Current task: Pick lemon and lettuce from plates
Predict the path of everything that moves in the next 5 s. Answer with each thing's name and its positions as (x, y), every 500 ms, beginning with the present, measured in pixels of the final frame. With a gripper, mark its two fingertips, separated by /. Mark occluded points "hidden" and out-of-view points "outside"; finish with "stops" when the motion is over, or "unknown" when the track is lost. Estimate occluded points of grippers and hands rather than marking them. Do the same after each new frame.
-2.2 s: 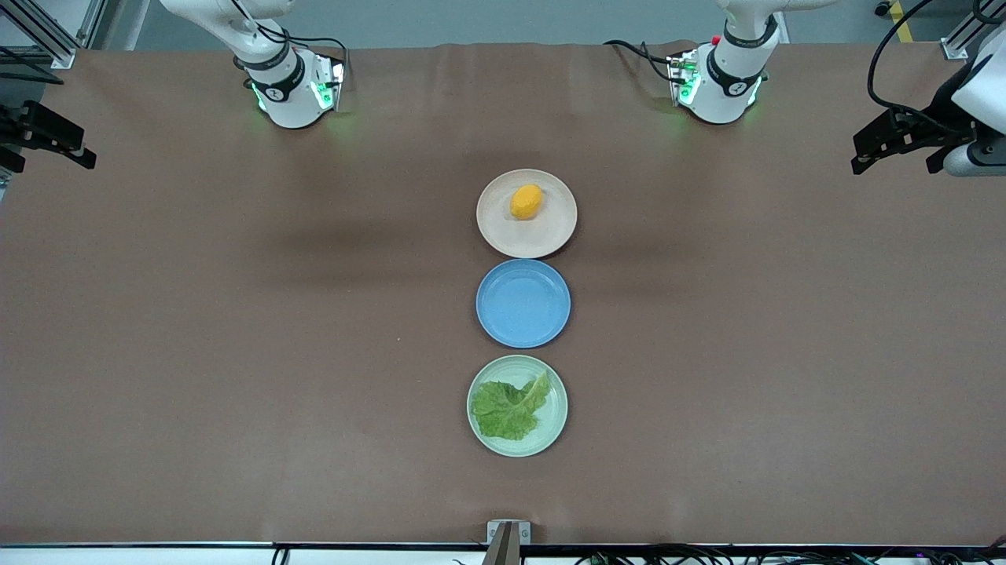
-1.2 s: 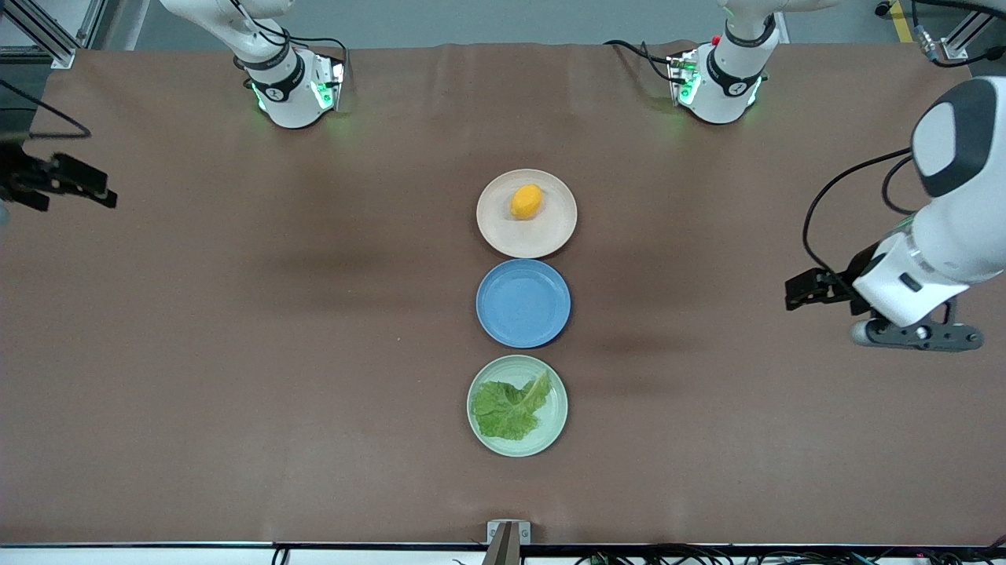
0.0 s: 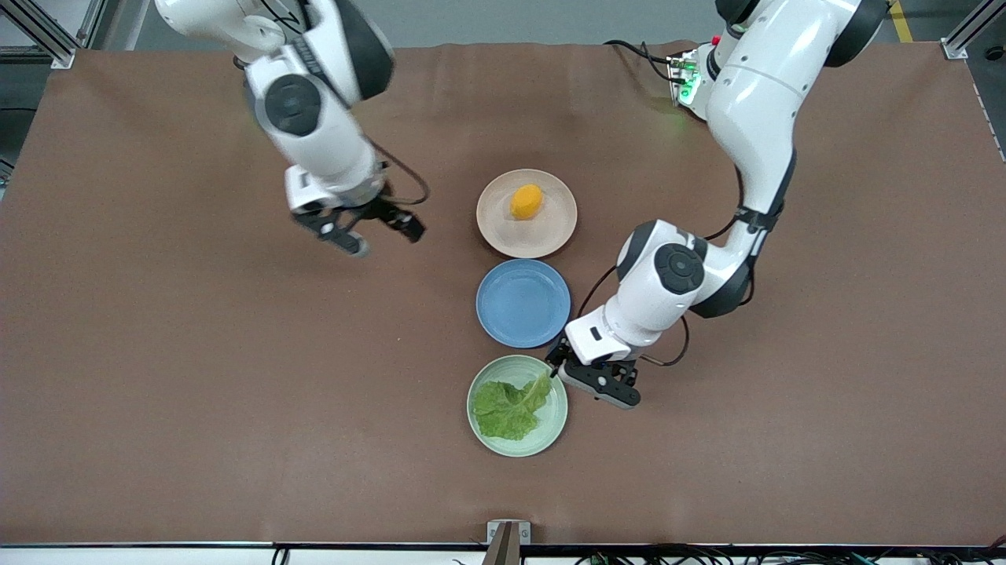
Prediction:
yellow lemon: (527, 201) (527, 201) (527, 201) (527, 203) (523, 216) (469, 262) (358, 323) (291, 341) (281, 338) stops
green lettuce leaf: (511, 406) (511, 406) (511, 407) (509, 409) (515, 426) (563, 425) (657, 390) (714, 362) (730, 350) (732, 342) (732, 341)
robot's left gripper: (553, 375)/(594, 395) (523, 383)/(555, 400) (520, 382)/(543, 395) (525, 385)/(535, 391) (538, 405)/(539, 406) (587, 406)/(589, 408) (691, 363)/(693, 364) (744, 335)/(746, 336) (751, 318)/(758, 319) (748, 321)/(787, 328) (779, 311)/(832, 311)
robot's right gripper: (375, 215)/(415, 237) (478, 196)/(511, 217) (502, 197)/(532, 219) (508, 191)/(536, 211) (517, 199)/(536, 212) (466, 259)/(490, 270) (347, 323)/(374, 330) (275, 336)/(301, 338) stops

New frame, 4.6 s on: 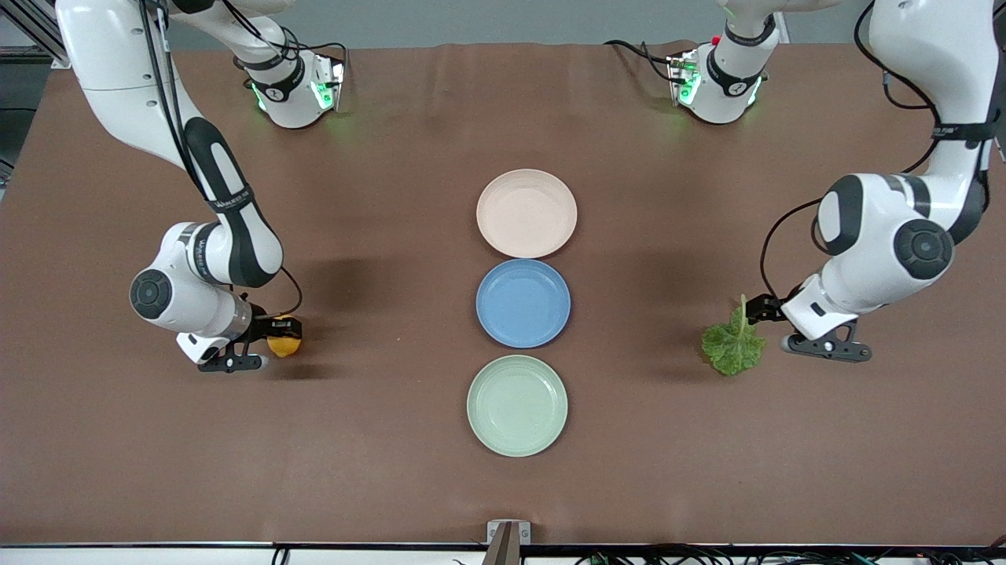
robot's left gripper: (752, 321)/(796, 327) (786, 309)/(840, 310) (872, 281)/(941, 279) (870, 221)/(941, 221) (865, 192)/(934, 192) (857, 192)/(924, 193) (855, 196)/(923, 197) (855, 196)/(923, 198) (843, 195)/(910, 198) stops
robot's right gripper: (272, 336)/(297, 334) (271, 336)/(296, 334) (268, 337)/(293, 334) (246, 343)/(287, 339) (175, 335)/(222, 332) (110, 299)/(165, 297) (75, 296)/(133, 296) (51, 259)/(112, 258) (45, 232)/(106, 231) (41, 212)/(105, 209) (35, 189)/(98, 186)

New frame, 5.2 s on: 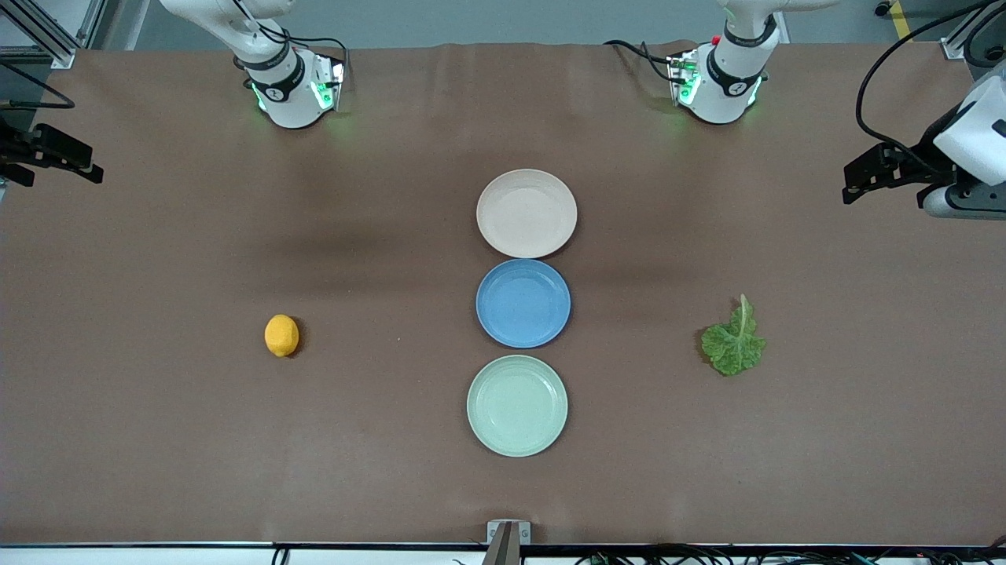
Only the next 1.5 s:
robot's right gripper: (36, 181)/(100, 178) (28, 165)/(93, 162) (31, 166)/(97, 162) (14, 160)/(84, 155)

